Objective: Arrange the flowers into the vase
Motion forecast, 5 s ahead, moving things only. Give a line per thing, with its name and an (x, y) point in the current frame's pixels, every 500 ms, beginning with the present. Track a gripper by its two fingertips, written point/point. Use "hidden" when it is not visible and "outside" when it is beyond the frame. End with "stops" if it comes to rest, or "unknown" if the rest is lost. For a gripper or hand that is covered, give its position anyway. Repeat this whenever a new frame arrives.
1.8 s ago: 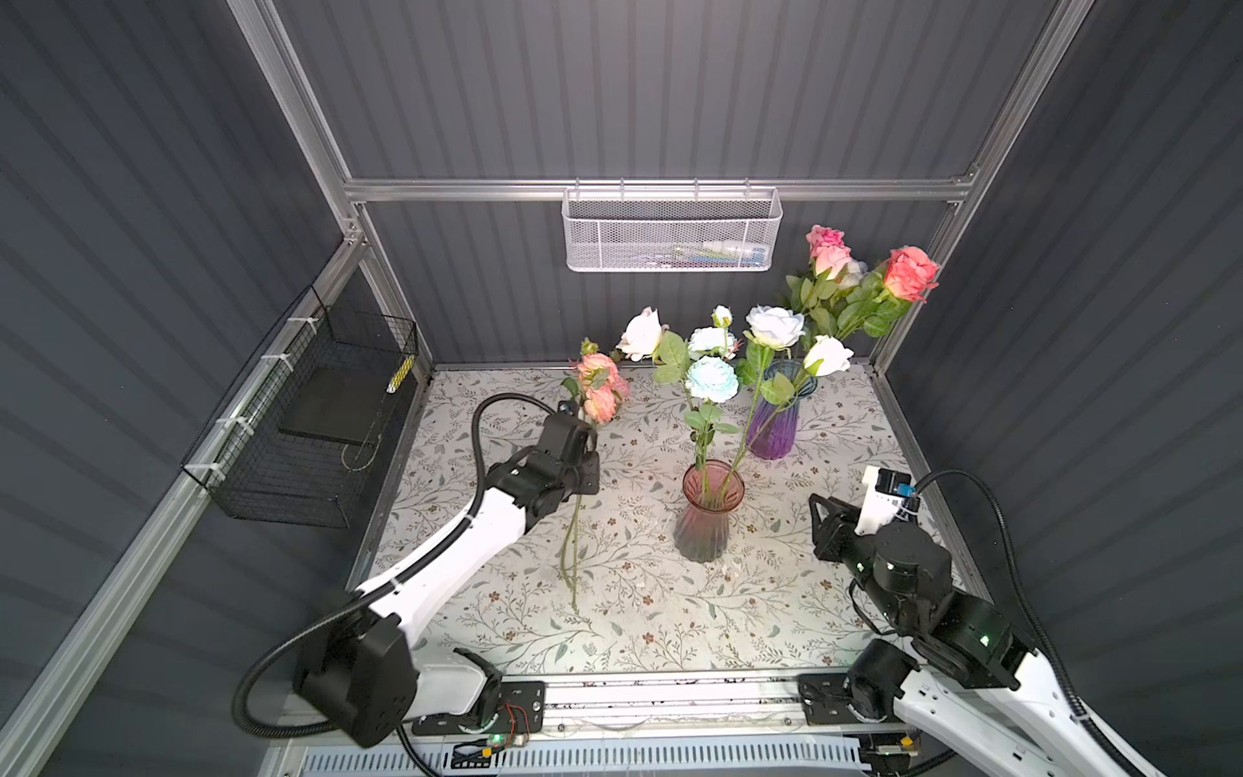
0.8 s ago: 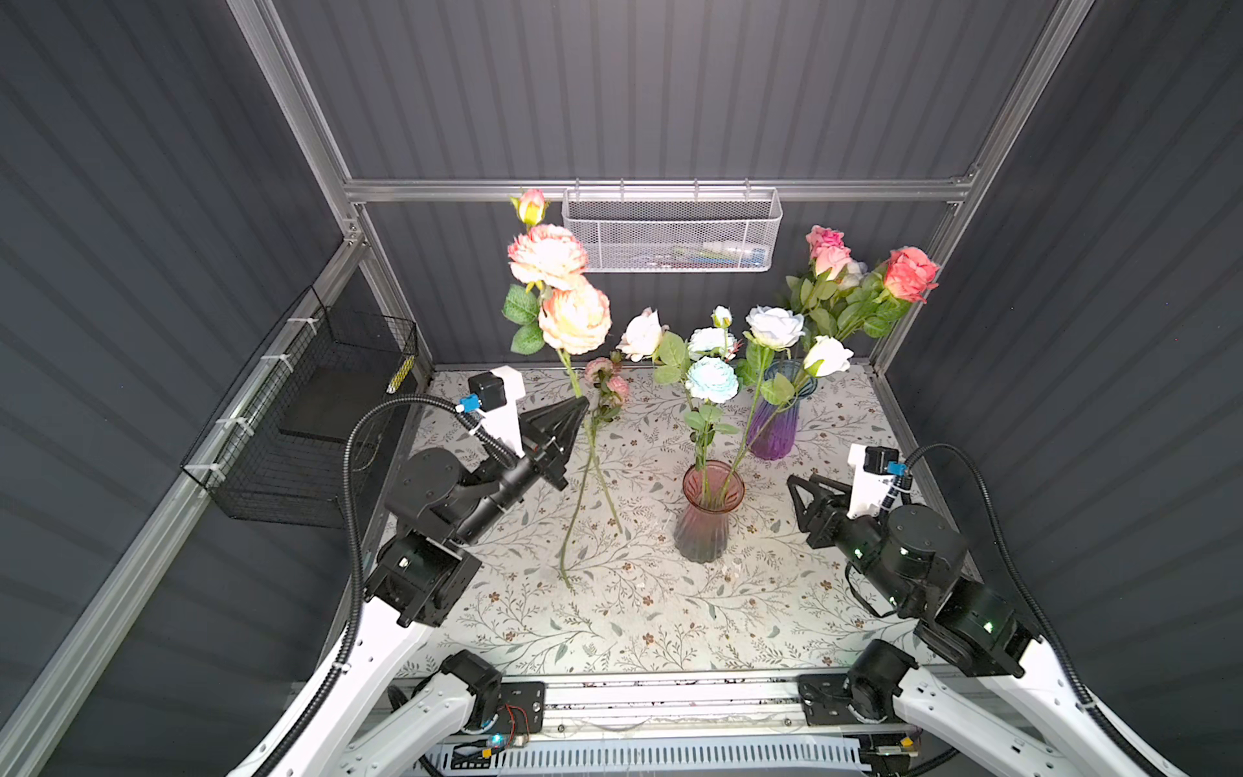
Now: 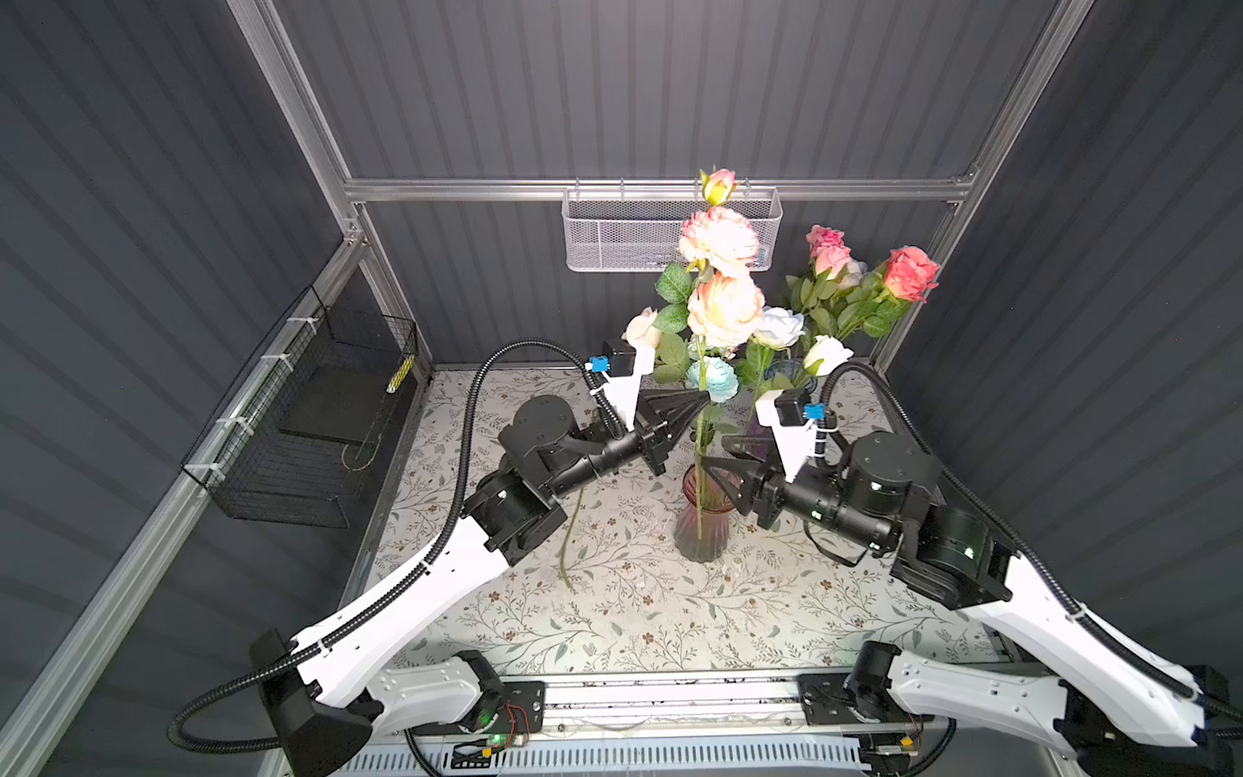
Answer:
peach rose stem: (713, 311) (705, 315) (715, 307) (750, 317) (748, 368) (735, 407) (724, 417) stops
robot's left gripper: (706, 394)/(708, 396) (704, 401)/(706, 403) (603, 395)/(651, 432) (500, 473)/(551, 484) (498, 487)/(549, 494) (500, 492)/(550, 497) (512, 492)/(562, 497) (518, 487)/(568, 492) (556, 486)/(610, 486) (580, 466)/(605, 464) (588, 439)/(605, 440)
robot's right gripper: (707, 460)/(724, 441) (690, 434)/(692, 433) (697, 422)/(699, 420) (721, 400)/(723, 399) (723, 439)/(725, 438) (705, 476)/(710, 474) (705, 477)/(718, 473) (713, 478)/(735, 469) (793, 492)/(812, 489) (799, 506)/(821, 508) (771, 518)/(790, 519)

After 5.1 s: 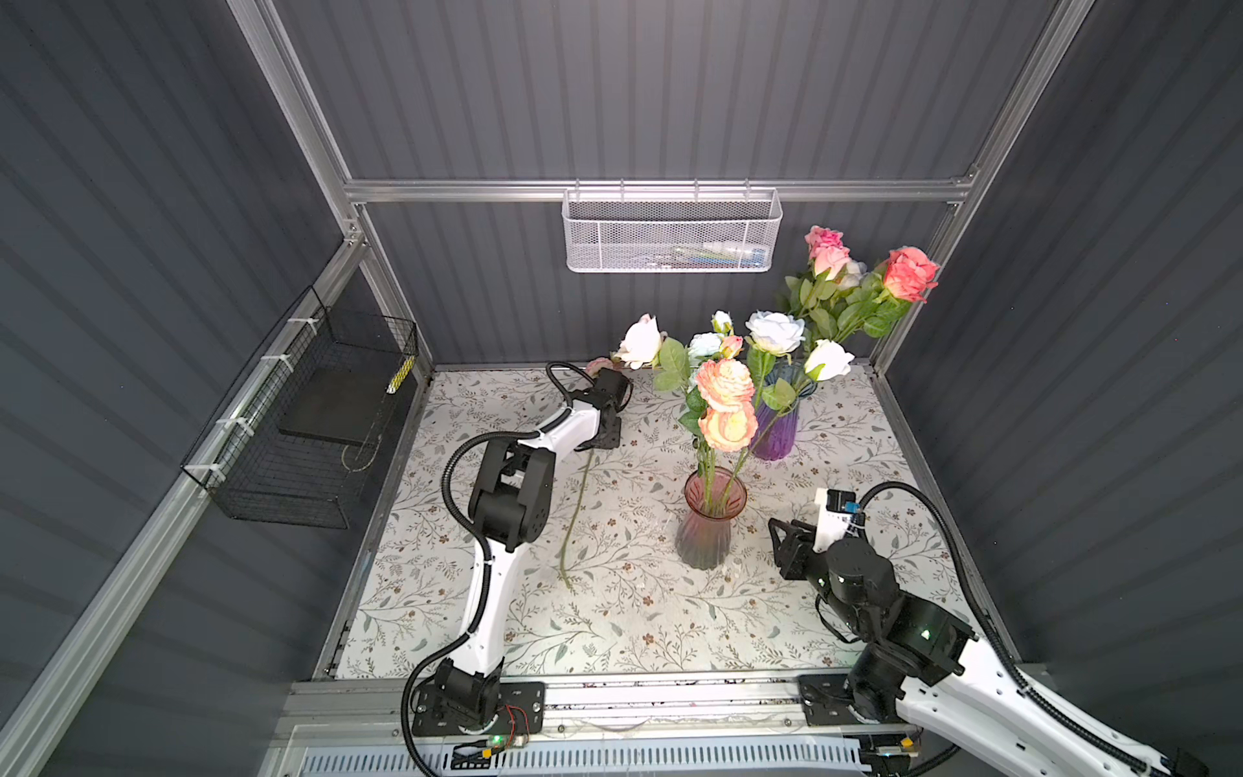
pale pink peony stem: (594, 443) (588, 437) (575, 403) (576, 347) (650, 349) (699, 342) (695, 329) (684, 327) (679, 322) (748, 290) (892, 236)
robot's left gripper: (587, 437)/(602, 438) (587, 442)/(590, 443) (565, 424)/(568, 423) (562, 408)/(566, 409) (658, 427)/(661, 429) (676, 425)/(678, 428) (677, 420)/(679, 423) (669, 420)/(672, 423) (653, 410)/(673, 433) (536, 439)/(579, 472) (506, 470)/(554, 489)
robot's right gripper: (771, 518)/(790, 519) (775, 515)/(793, 516) (787, 499)/(807, 500) (796, 483)/(816, 482) (784, 463)/(800, 457) (700, 493)/(713, 474) (678, 479)/(695, 456) (650, 458)/(657, 449) (648, 451)/(650, 449) (682, 432)/(684, 431) (780, 376)/(782, 374)

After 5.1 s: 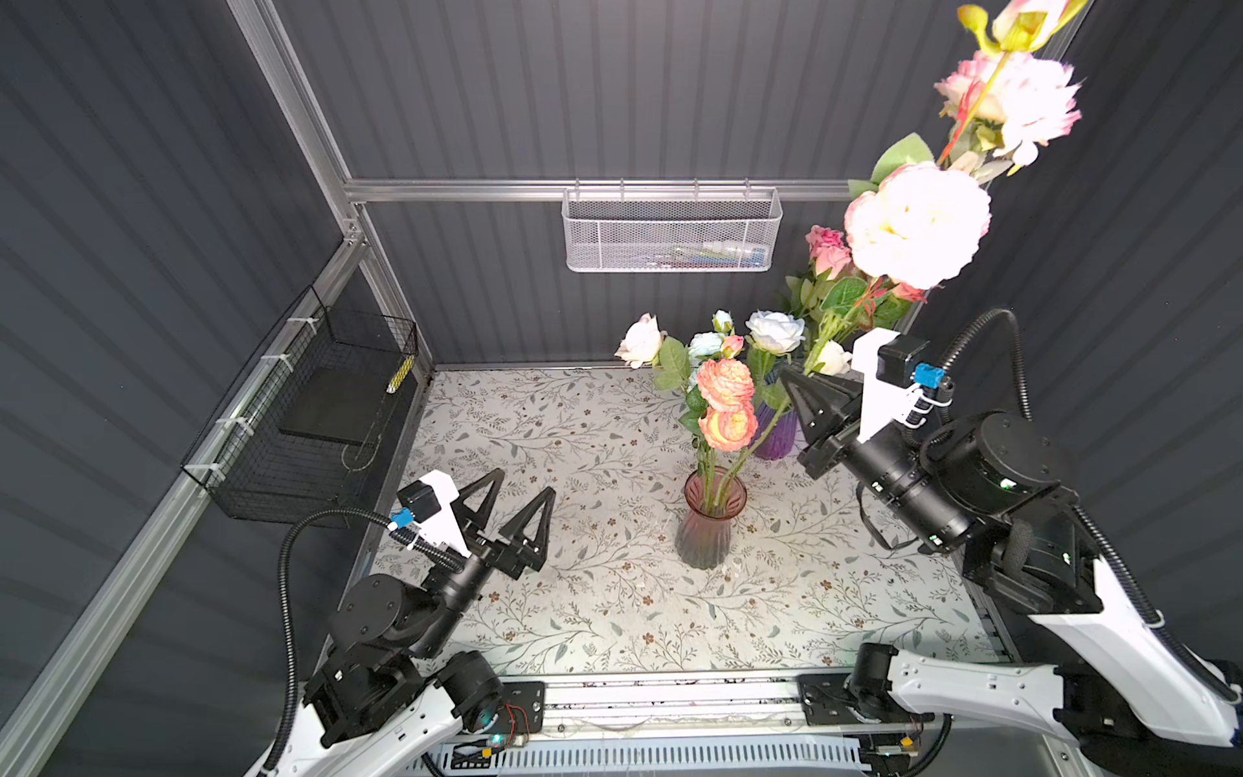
pale pink peony stem: (921, 225) (828, 270) (785, 331) (787, 367) (787, 373) (796, 369) (810, 369) stops
robot's left gripper: (507, 471)/(556, 490) (509, 474)/(559, 491) (507, 477)/(557, 492) (524, 475)/(575, 490) (530, 473)/(581, 487) (537, 472)/(588, 486) (544, 471)/(595, 485) (553, 471)/(603, 484) (557, 470)/(607, 483) (555, 471)/(605, 483) (550, 476)/(599, 489)
robot's right gripper: (792, 372)/(794, 371) (760, 388)/(762, 387) (741, 430)/(743, 429) (733, 447)/(741, 444) (731, 450)/(745, 446) (734, 462)/(759, 455) (742, 466)/(769, 459) (753, 473)/(783, 465) (764, 478)/(790, 472) (747, 501)/(766, 502) (734, 492)/(750, 497)

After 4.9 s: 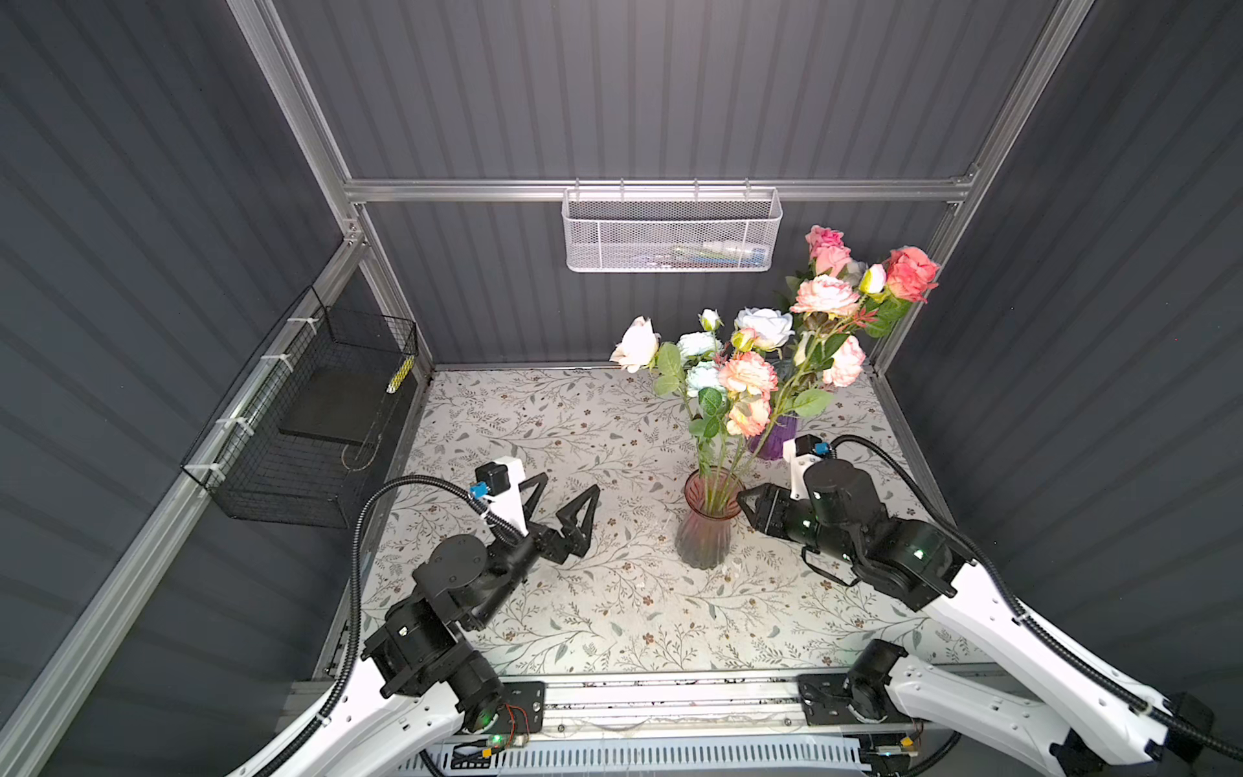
peach rose stem: (736, 410) (736, 410) (735, 408) (726, 402) (714, 394) stops
pale pink peony stem: (808, 369) (808, 369) (804, 365) (795, 360) (783, 355) (776, 351) stops
red ribbed glass vase: (709, 517) (709, 517) (706, 515) (696, 508) (683, 499) stops
single white rose stem: (666, 394) (666, 394) (662, 393) (649, 388) (632, 383) (626, 383) stops
light blue flower stem: (705, 396) (705, 396) (701, 395) (689, 390) (675, 384) (669, 382) stops
white two-bloom rose stem: (765, 383) (765, 383) (760, 380) (747, 374) (732, 366) (721, 362) stops
robot's left gripper: (550, 476)/(599, 489) (556, 478)/(606, 491) (557, 479)/(607, 492) (554, 482)/(603, 496) (550, 482)/(600, 496) (549, 482)/(599, 497) (548, 477)/(599, 492) (535, 470)/(590, 480) (484, 492)/(543, 476) (477, 480)/(530, 475) (470, 484)/(519, 478)
robot's right gripper: (737, 493)/(753, 498) (726, 489)/(739, 493) (717, 483)/(727, 487) (705, 473)/(714, 476) (688, 462)/(697, 464) (683, 460)/(699, 463) (701, 457)/(722, 460) (743, 474)/(782, 471) (776, 472)/(827, 471) (801, 460)/(860, 457) (819, 473)/(872, 473)

